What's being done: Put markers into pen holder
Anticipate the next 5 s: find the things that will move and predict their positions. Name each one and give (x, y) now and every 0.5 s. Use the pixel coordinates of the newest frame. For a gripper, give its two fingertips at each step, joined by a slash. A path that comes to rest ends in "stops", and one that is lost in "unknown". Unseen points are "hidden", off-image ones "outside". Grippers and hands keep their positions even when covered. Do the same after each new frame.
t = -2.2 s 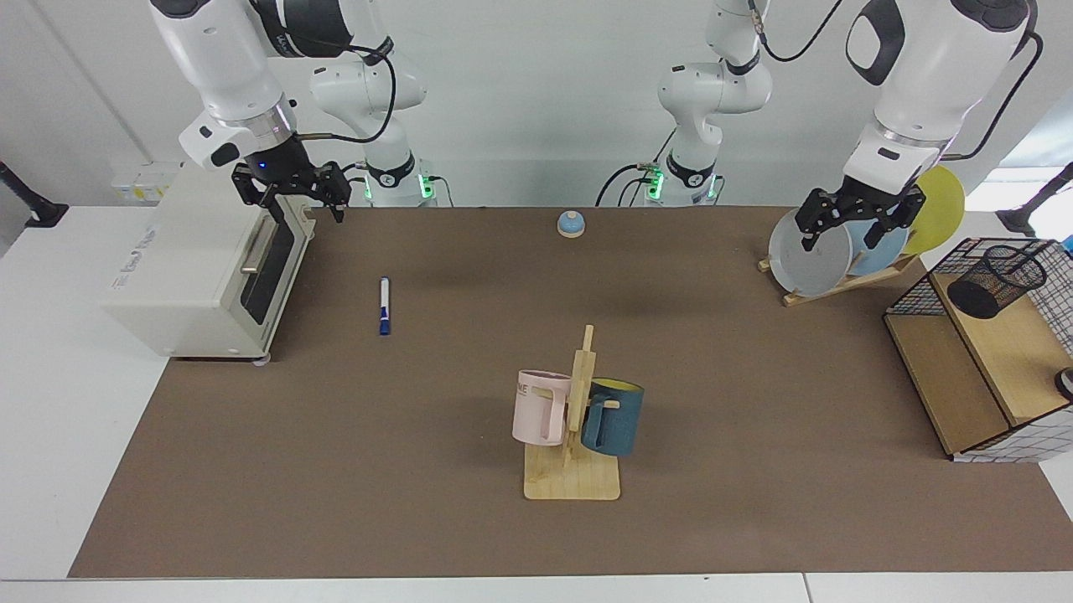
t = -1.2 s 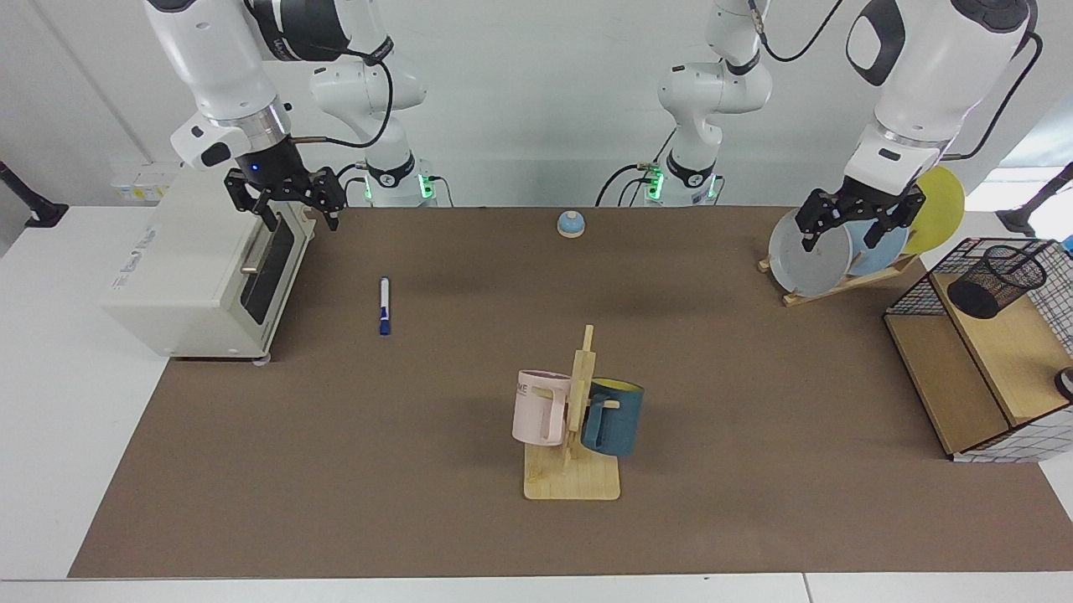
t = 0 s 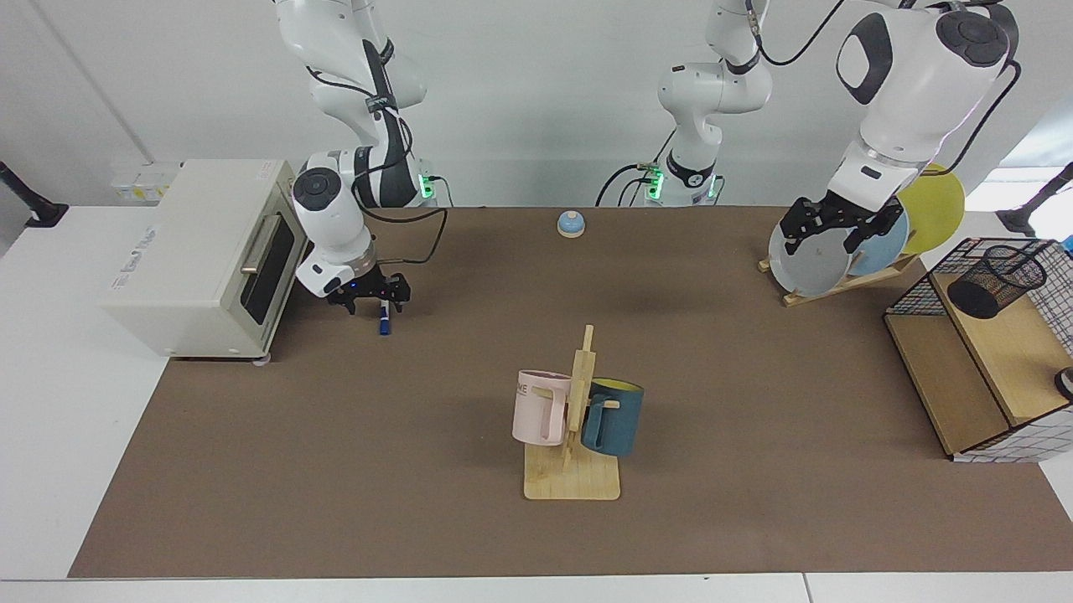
white marker with blue cap: (384, 307) (384, 307) (382, 308) (376, 302) (373, 280) (405, 245) (483, 219) (539, 221) (548, 224) stops
left gripper: (352, 313)/(401, 310) (360, 318)/(401, 315) (373, 318)/(389, 318) (371, 311)/(380, 313) (366, 289)/(373, 293) (394, 252)/(400, 258) (471, 222)/(474, 230) (528, 222)/(529, 230) (538, 224)/(538, 233) stops
right gripper: (788, 251)/(848, 251) (786, 251)/(847, 253) (782, 241)/(842, 261) (777, 233)/(833, 266) (771, 229)/(818, 268) (752, 225)/(787, 269) (685, 215)/(706, 256) (610, 203)/(619, 232) (590, 201)/(597, 225) (572, 203)/(578, 229) (562, 207)/(565, 229)

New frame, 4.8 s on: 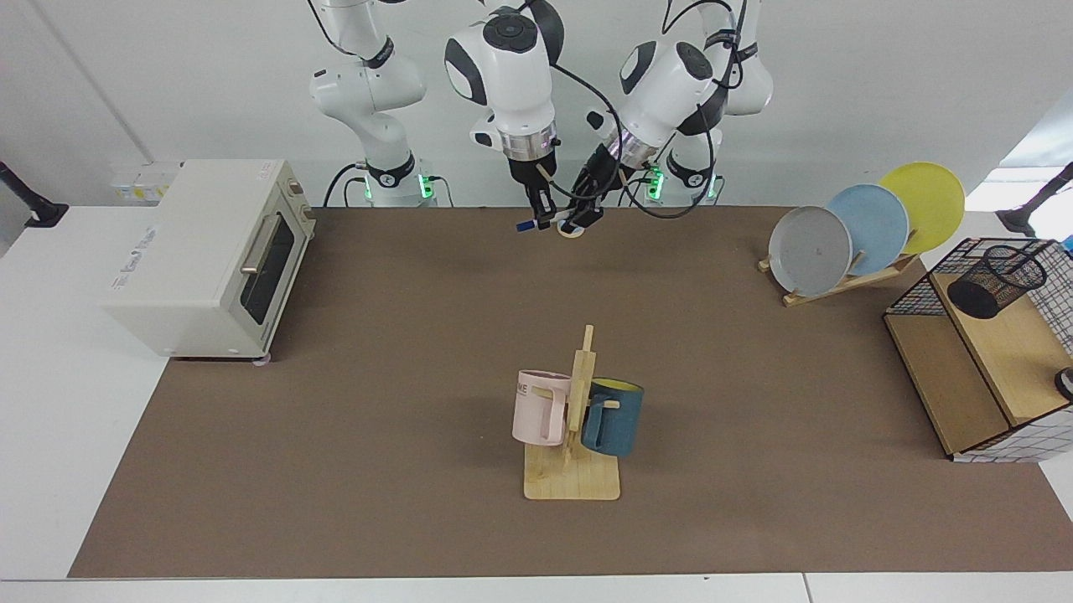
white marker with blue cap: (553, 218) (552, 216) (552, 216) (552, 214) (557, 216) (705, 256) (885, 267) (994, 244) (1026, 233) (1034, 241) (1021, 261)
left gripper: (543, 219)/(543, 228) (540, 218)/(540, 226) (540, 218)/(540, 226) (542, 214)/(542, 230) (542, 210)/(543, 234) (414, 212)/(456, 235) (298, 226)/(360, 232) (270, 225)/(337, 223) (256, 218)/(323, 215) stops
right gripper: (563, 206)/(567, 231) (560, 209)/(563, 224) (560, 211)/(563, 219) (560, 209)/(563, 219) (567, 211)/(571, 221) (719, 244)/(723, 254) (900, 248)/(908, 257) (1008, 220)/(1020, 227) (1039, 211)/(1051, 218) (1046, 222)/(1058, 228) (1036, 241)/(1048, 249)

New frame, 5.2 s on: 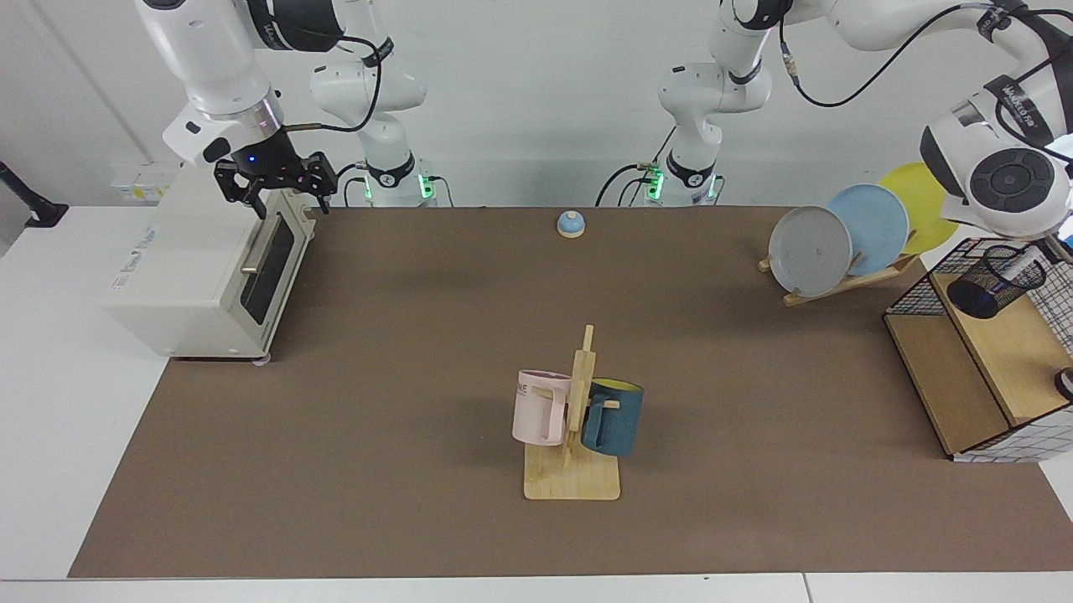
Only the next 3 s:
right gripper: (1031, 248)/(1043, 256) (1000, 251)/(1031, 284) (858, 250)/(918, 288) (814, 266)/(870, 286) (811, 275)/(872, 278) (819, 249)/(882, 248) (813, 245)/(876, 246)

